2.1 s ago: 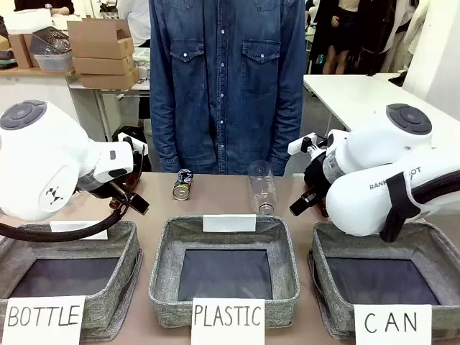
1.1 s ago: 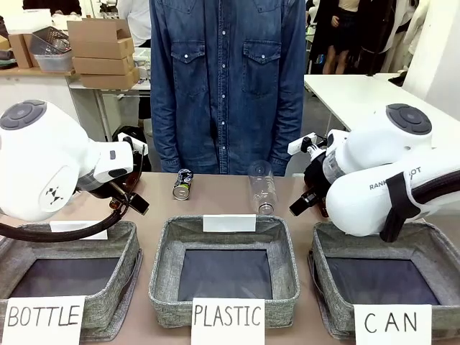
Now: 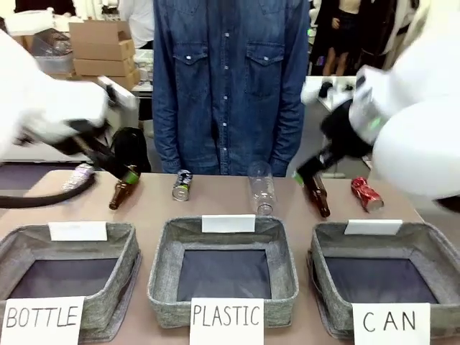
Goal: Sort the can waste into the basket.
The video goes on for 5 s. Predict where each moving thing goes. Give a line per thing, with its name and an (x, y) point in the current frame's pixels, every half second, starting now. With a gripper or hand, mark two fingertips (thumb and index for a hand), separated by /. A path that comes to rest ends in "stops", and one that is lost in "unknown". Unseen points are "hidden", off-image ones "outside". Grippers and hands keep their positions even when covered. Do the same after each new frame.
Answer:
brown glass bottle: (126, 185) (126, 185) (126, 185) (126, 185) (126, 185) (126, 185) (136, 175) (185, 121) (213, 14) (157, 98) (76, 243)
hand on the left: outside outside outside outside outside (181, 156)/(175, 166) (150, 172)/(131, 179) (194, 109)/(180, 132) (206, 12)/(221, 20) (159, 89)/(161, 104) (94, 222)/(78, 247)
robot's left gripper: (132, 180)/(110, 160) (121, 172)/(100, 148) (96, 188)/(99, 180) outside/(18, 130) outside/(10, 122) stops
robot's right gripper: (326, 163)/(298, 179) (339, 151)/(308, 169) (344, 182)/(324, 176) (411, 117)/(423, 69) (440, 102)/(449, 53) (428, 116)/(433, 74) (434, 141)/(402, 137) (445, 136)/(408, 137) (449, 143)/(414, 148) (414, 152)/(389, 149) (385, 176)/(362, 171)

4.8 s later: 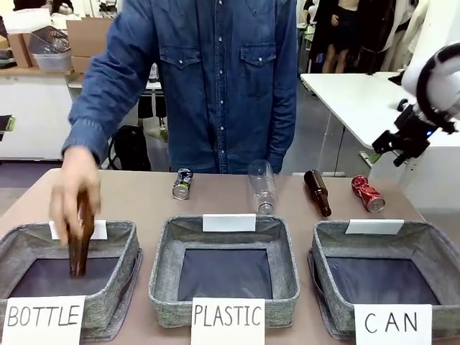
brown glass bottle: (81, 230) (68, 263) (58, 277) (50, 277) stops
brown glass bottle: (317, 193) (317, 193) (317, 193) (317, 193) (317, 193) (317, 193) (317, 193) (317, 193) (317, 193) (270, 128) (230, 71)
crushed red can: (368, 194) (368, 194) (368, 194) (368, 194) (368, 194) (378, 186) (427, 149) (453, 218) (436, 229) (432, 228) (424, 234)
hand on the left: (96, 212)/(78, 239) (91, 236)/(79, 261) (118, 219)/(109, 238) (167, 175)/(160, 185) outside outside outside outside outside outside outside
hand on the right: outside outside outside outside outside outside outside (289, 151)/(287, 165) (304, 192)/(327, 196) (268, 123)/(268, 137) (237, 64)/(221, 83)
robot's right gripper: (394, 167)/(371, 163) (376, 184)/(354, 179) (372, 187)/(350, 182) (363, 188)/(356, 187) (362, 188)/(356, 187) (369, 182)/(356, 180) (412, 150)/(397, 145) (431, 213)/(433, 222) (402, 226)/(424, 242) (387, 228)/(415, 242) (381, 213)/(421, 234)

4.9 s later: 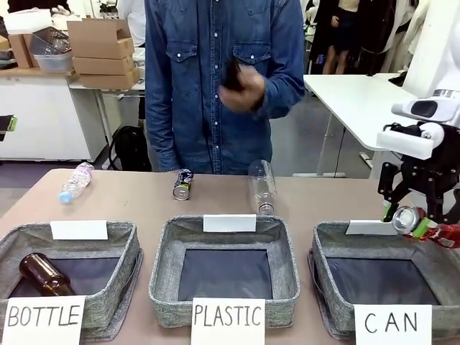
brown glass bottle: (232, 75) (221, 52) (213, 33) (210, 32) (187, 26) (123, 123) (94, 218) (80, 270) (76, 269) stops
crushed red can: (430, 227) (400, 264) (376, 293) stops
hand on the left: outside outside (198, 29)/(199, 50) (207, 26)/(221, 41) (190, 21)/(203, 35) (138, 119)/(119, 134) (114, 212)/(87, 227) (109, 228)/(87, 240) (142, 183)/(130, 193) (169, 173)/(162, 184) (169, 172)/(161, 183)
hand on the right: (239, 68)/(221, 90) (232, 48)/(218, 58) (228, 32)/(218, 35) (236, 55)/(226, 72) (268, 156)/(268, 167) outside outside outside outside outside outside
robot's left gripper: outside/(11, 121) outside/(11, 121) outside/(11, 121) outside/(11, 121) outside/(11, 121) outside/(11, 121) outside outside outside outside (121, 169)/(106, 170)
robot's right gripper: (381, 214)/(423, 236) (379, 209)/(423, 233) (375, 203)/(415, 228) (383, 170)/(400, 168) (405, 129)/(429, 85) (399, 134)/(419, 91) stops

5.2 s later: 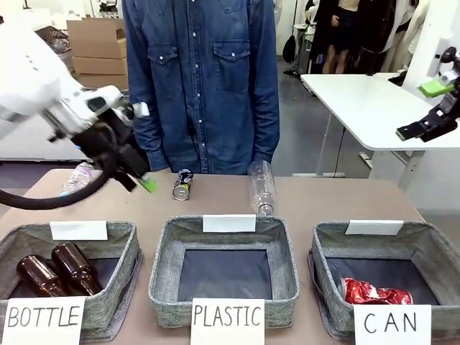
small plastic bottle with blue cap: (76, 183) (76, 183) (76, 183) hidden hidden hidden (203, 83) (201, 205) (201, 277) stops
hand on the left: (170, 172)/(162, 183) (170, 163)/(162, 169) (114, 178)/(98, 183) (119, 156)/(101, 164) (153, 104)/(146, 116) (179, 49)/(188, 64) (199, 61)/(210, 78) (208, 175)/(202, 192) (208, 159)/(195, 171) (166, 152)/(162, 160) outside
robot's left gripper: (152, 189)/(134, 188) (154, 187)/(135, 188) (200, 185)/(170, 190) (200, 188)/(171, 191) (167, 209)/(137, 209) (59, 203)/(37, 209) (11, 191)/(1, 213) (38, 184)/(25, 206) (80, 173)/(63, 193) (117, 159)/(91, 176) (180, 178)/(151, 187)

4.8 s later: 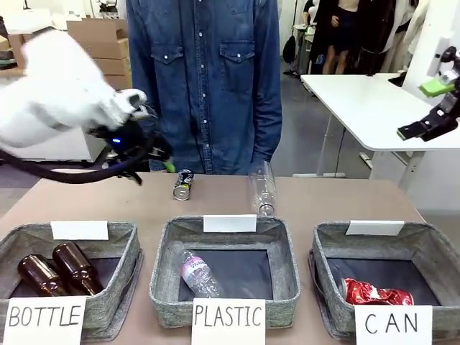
black Pepsi can: (183, 185) (183, 185) (183, 185) (184, 185) (178, 183) (145, 172) (78, 159) (21, 152) (34, 158) (48, 164) (110, 174)
small plastic bottle with blue cap: (201, 277) (201, 277) (201, 277) (201, 277) (201, 277) (201, 277) (201, 277) (199, 276) (194, 271) (189, 266) (189, 265)
large clear plastic bottle: (262, 188) (262, 188) (262, 188) (262, 188) (254, 159) (230, 72) (214, 24) (217, 72) (224, 161) (231, 250) (232, 268)
hand on the right: outside outside (254, 162)/(260, 172) (250, 173)/(262, 179) (244, 144)/(253, 157) (236, 60)/(222, 83) (234, 29)/(202, 48) (240, 63)/(210, 95) (238, 111)/(234, 139) (235, 159)/(258, 184) (241, 170)/(262, 191)
robot's left gripper: (170, 171)/(140, 183) (192, 186)/(165, 191) (195, 187)/(176, 191) (190, 187)/(184, 188) (190, 187)/(179, 188) (159, 180)/(147, 181) (82, 163)/(73, 167) (19, 155)/(16, 161) (27, 160)/(22, 165) (52, 170)/(51, 172) (64, 176)/(63, 177)

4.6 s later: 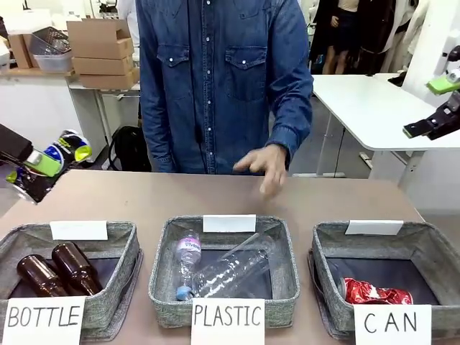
black Pepsi can: (50, 165) (125, 176) (199, 186) (273, 202) (345, 238) (399, 265) (384, 257) (368, 260) (359, 262) stops
hand on the right: (234, 168)/(263, 193) (242, 170)/(262, 190) (250, 172)/(262, 187) (257, 174)/(261, 185) outside outside outside outside outside outside outside
robot's left gripper: (58, 172)/(57, 173) (67, 177)/(65, 177) (152, 202)/(148, 197) (296, 218)/(289, 204) (416, 313)/(409, 290) (401, 285)/(397, 266) (387, 266)/(381, 249) (385, 264)/(376, 239) (380, 268)/(367, 236) (341, 254)/(330, 223) (221, 178)/(213, 157)
robot's right gripper: (407, 132)/(429, 90) (403, 134)/(425, 92) outside outside outside stops

